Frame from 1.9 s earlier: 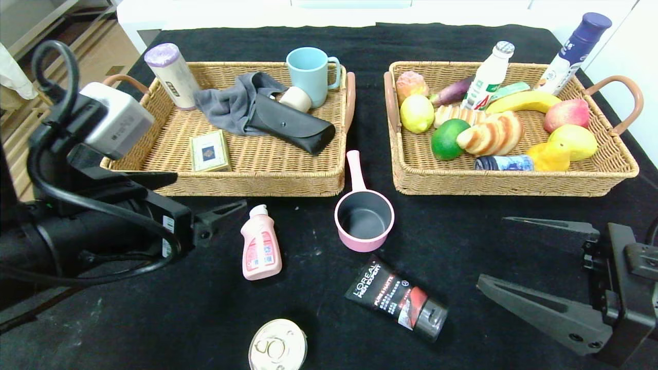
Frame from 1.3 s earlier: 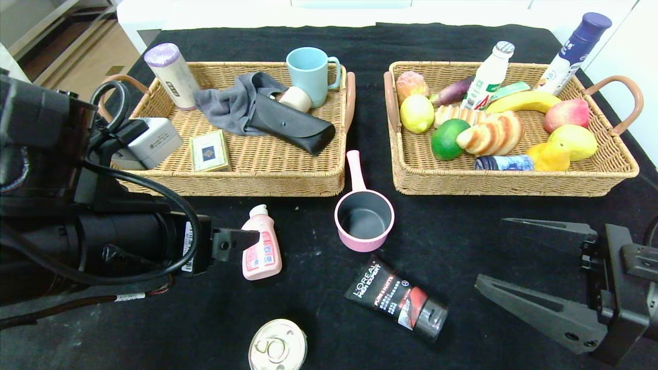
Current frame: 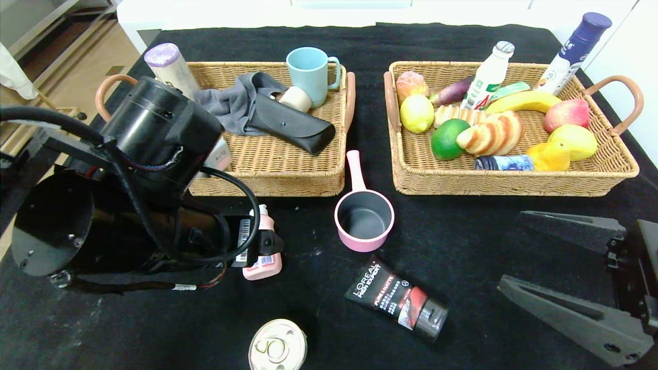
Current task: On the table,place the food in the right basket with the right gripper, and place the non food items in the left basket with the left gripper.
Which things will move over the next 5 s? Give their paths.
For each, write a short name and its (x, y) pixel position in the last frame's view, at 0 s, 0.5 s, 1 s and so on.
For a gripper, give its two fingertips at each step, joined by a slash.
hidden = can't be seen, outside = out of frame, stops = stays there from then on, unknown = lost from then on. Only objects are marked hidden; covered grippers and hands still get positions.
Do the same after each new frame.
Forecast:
pink bottle with white cap: (261, 245) (261, 245) (261, 245) (259, 245) (256, 245) (255, 245) (254, 244) (240, 236) (216, 199) (209, 147) (227, 130)
robot's left gripper: (209, 246)/(276, 245) (222, 249)/(285, 244) (222, 252)/(282, 245) (222, 256)/(282, 249) (229, 256)/(276, 250) (239, 255)/(266, 251) (238, 254)/(266, 251) (230, 250)/(259, 246) (197, 219)/(228, 217) (194, 154)/(224, 150) (221, 129)/(249, 126)
robot's right gripper: (507, 280)/(525, 218) (504, 281)/(523, 220) (498, 283)/(517, 223) (494, 282)/(516, 223) (494, 283)/(516, 223) (490, 286)/(513, 226) (486, 289)/(509, 229) (484, 293)/(506, 233) (479, 296)/(502, 236) (478, 294)/(501, 235) (479, 283)/(503, 227)

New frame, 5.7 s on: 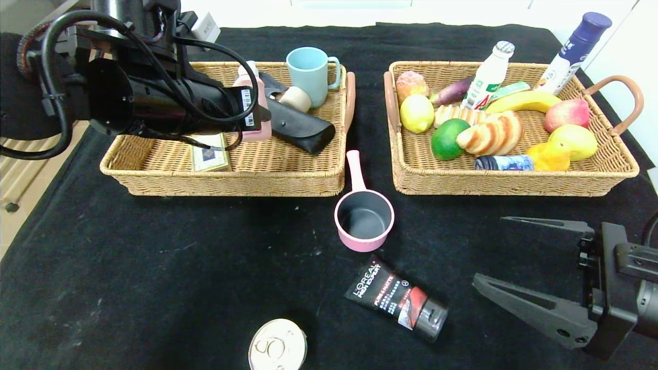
pink bottle with white cap: (252, 105) (251, 119) (250, 133) (250, 146) hidden (250, 146) hidden hidden (250, 146) stops
robot's left gripper: (238, 117)/(263, 114) (244, 117)/(269, 115) (238, 120)/(279, 116) (243, 126)/(293, 123) (263, 161)/(320, 164) (290, 191)/(349, 201) (307, 207)/(366, 217) (309, 210)/(368, 220) (315, 211)/(374, 219) (328, 217)/(364, 222) (345, 222)/(349, 222)

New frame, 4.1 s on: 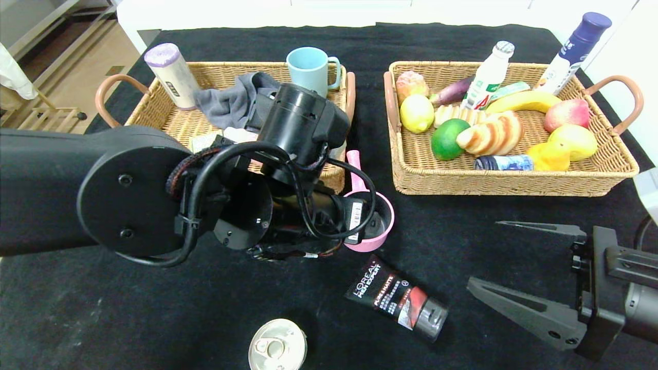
small pink saucepan: (363, 213) (367, 216) (372, 219) (375, 221) (374, 223) (372, 218) (365, 202) (343, 172) (302, 128) (283, 114) (291, 128)
robot's left gripper: (316, 212)/(374, 220) (331, 218)/(362, 223) (345, 222)/(349, 223) (345, 223)/(349, 224) (344, 223)/(347, 224) (341, 219)/(345, 220) (334, 206)/(338, 207) (310, 174)/(314, 174) (269, 142)/(273, 141) (237, 117)/(240, 116) (226, 108)/(229, 107)

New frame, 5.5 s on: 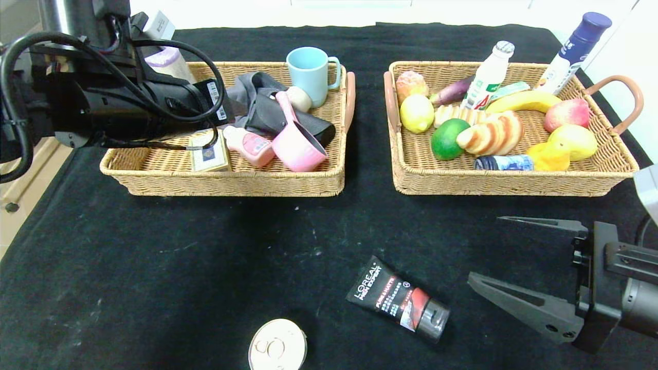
robot's left gripper: (217, 116)/(240, 109) (211, 122)/(251, 111) (213, 130)/(263, 123) (250, 166)/(302, 189) (299, 198)/(339, 252) (333, 224)/(365, 289) (348, 243)/(375, 313) (371, 242)/(398, 312) (379, 253)/(405, 324) (385, 258)/(411, 328) (387, 260)/(412, 329)
robot's right gripper: (475, 276)/(502, 223) (477, 277)/(504, 223) (480, 277)/(506, 222) (496, 264)/(522, 211) (547, 272)/(565, 217) (615, 280)/(626, 221) (654, 273)/outside outside outside stops

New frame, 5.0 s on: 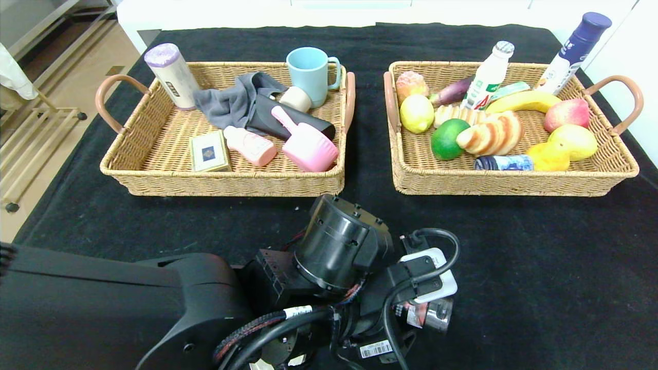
black L'Oreal tube: (400, 302) (401, 301) (403, 298) (403, 298) (401, 295) (397, 289) (392, 281) (383, 259) (365, 215) (335, 184) (284, 152)
robot's left gripper: (387, 260)/(412, 329) (391, 265)/(412, 322) (396, 280)/(407, 307) (396, 282)/(405, 307) (395, 282)/(404, 305) (395, 279)/(401, 295) (392, 275)/(398, 290) (387, 256)/(394, 270) (366, 202)/(377, 213) (335, 175)/(347, 183) (284, 146)/(295, 151)
robot's right gripper: outside outside outside outside outside outside outside outside outside outside (642, 269)/outside

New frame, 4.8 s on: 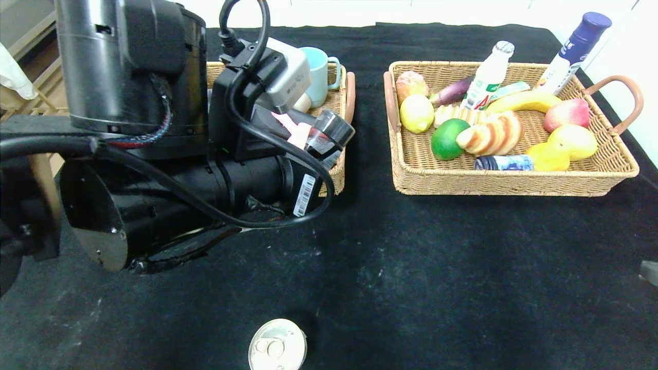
black L'Oreal tube: (304, 164) (254, 133) (223, 127) (210, 121) (223, 115) (229, 134) (233, 147) stops
robot's left gripper: (307, 156)/(318, 162) (253, 132)/(264, 136) (224, 127)/(235, 131) (208, 117)/(219, 120) (220, 110)/(230, 113) (221, 111)/(238, 116) (211, 111)/(253, 123) (208, 132)/(261, 138) (207, 177)/(264, 184) (215, 232)/(277, 241) (238, 278)/(301, 301)
robot's right gripper: (650, 267)/outside (615, 255)/(643, 210) (582, 275)/(611, 227) (569, 295)/(597, 242) (569, 298)/(595, 244) (569, 299)/(596, 244) (570, 298)/(597, 243) (567, 289)/(600, 239) stops

